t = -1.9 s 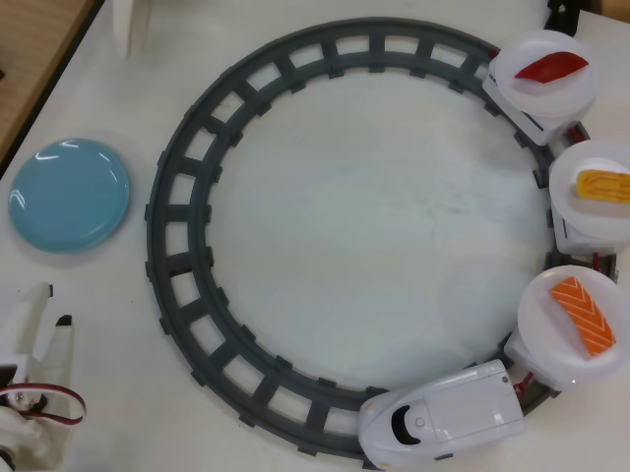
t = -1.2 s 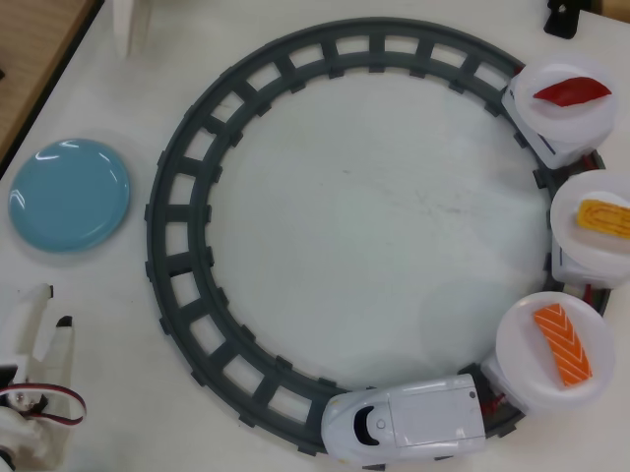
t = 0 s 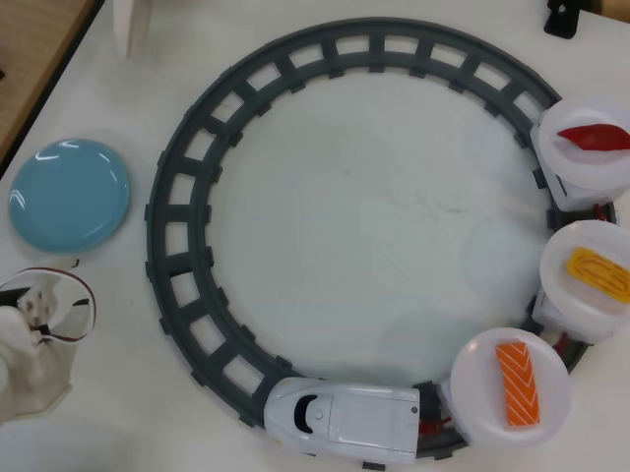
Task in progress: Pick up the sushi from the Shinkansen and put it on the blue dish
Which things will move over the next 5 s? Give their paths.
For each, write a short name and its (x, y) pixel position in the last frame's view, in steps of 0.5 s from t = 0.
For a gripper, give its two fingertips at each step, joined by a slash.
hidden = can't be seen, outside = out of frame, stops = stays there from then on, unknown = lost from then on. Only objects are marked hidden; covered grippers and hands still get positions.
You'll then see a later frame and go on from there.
orange salmon sushi: (518, 384) (495, 396) (471, 407) (445, 414) (418, 419) (390, 420) (364, 418) (339, 415) (317, 408) (295, 402) (270, 400)
yellow egg sushi: (601, 274) (595, 297) (583, 318) (569, 338) (551, 357) (532, 373) (511, 387) (488, 400) (463, 408) (438, 416) (411, 421)
red tuna sushi: (598, 138) (605, 159) (609, 182) (611, 204) (610, 228) (606, 251) (601, 274) (595, 297) (583, 317) (571, 337) (555, 358)
white Shinkansen toy train with plate cars: (510, 318) (497, 331) (483, 342) (468, 352) (449, 360) (432, 366) (414, 369) (396, 371) (377, 370) (358, 369) (338, 366)
white robot gripper: (76, 263)/(87, 300) (141, 313)/(157, 348) (177, 354)/(199, 385) (192, 378)/(216, 408) (203, 382)/(230, 413) (215, 387)/(243, 422) (257, 396)/(286, 435) (289, 400)/(319, 444) (282, 391)/(315, 430) (275, 381)/(311, 417) (256, 381)/(291, 412)

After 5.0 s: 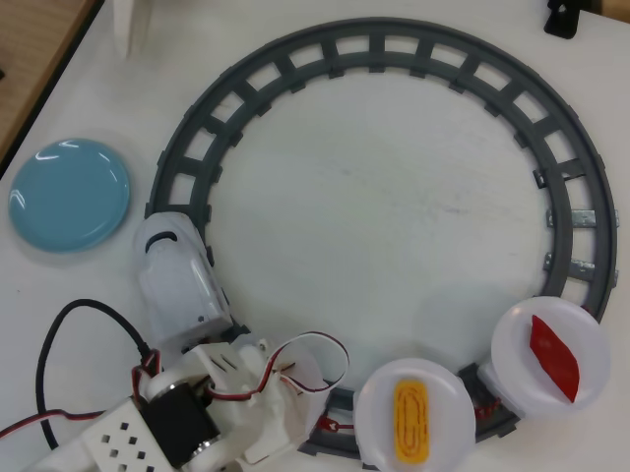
orange salmon sushi: (270, 400) hidden (239, 411) (207, 389) (188, 366) (171, 344) (159, 321) (155, 300) (111, 263) (71, 243) (48, 218)
yellow egg sushi: (411, 421) (400, 422) (374, 422) (345, 419) (320, 413) (296, 404) (272, 394) (250, 382) (231, 366) (213, 349) (196, 330)
red tuna sushi: (555, 358) (547, 366) (529, 381) (505, 395) (481, 406) (456, 416) (430, 421) (402, 425) (376, 425) (349, 422) (323, 417)
white Shinkansen toy train with plate cars: (338, 366) (329, 364) (311, 358) (292, 348) (275, 339) (260, 327) (246, 316) (233, 302) (223, 289) (215, 274) (208, 259)
white robot gripper: (256, 381)/(291, 412) (251, 384)/(282, 411) (222, 354)/(250, 382) (172, 354)/(203, 380) (157, 368)/(184, 399) (155, 336)/(187, 368) (143, 312)/(166, 337) (141, 290)/(160, 315) (98, 253)/(118, 278) (59, 233)/(80, 258) (36, 207)/(57, 231)

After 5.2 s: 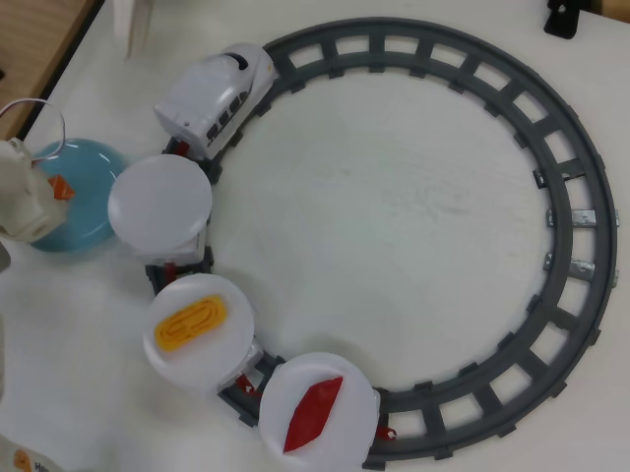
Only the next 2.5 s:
orange salmon sushi: (42, 203) (51, 199) (61, 195) (66, 193) stops
yellow egg sushi: (190, 323) (180, 301) (170, 280) (162, 259) (157, 237) (155, 213)
red tuna sushi: (313, 414) (290, 403) (266, 391) (244, 378) (224, 362) (206, 343)
white Shinkansen toy train with plate cars: (206, 253) (207, 238) (207, 222) (208, 208) (210, 194) (215, 178)
white robot gripper: (30, 192)/(52, 215) (38, 188)/(64, 212) (46, 183)/(76, 209) (38, 177)/(65, 207) (6, 167)/(22, 205) (27, 200)/(52, 254)

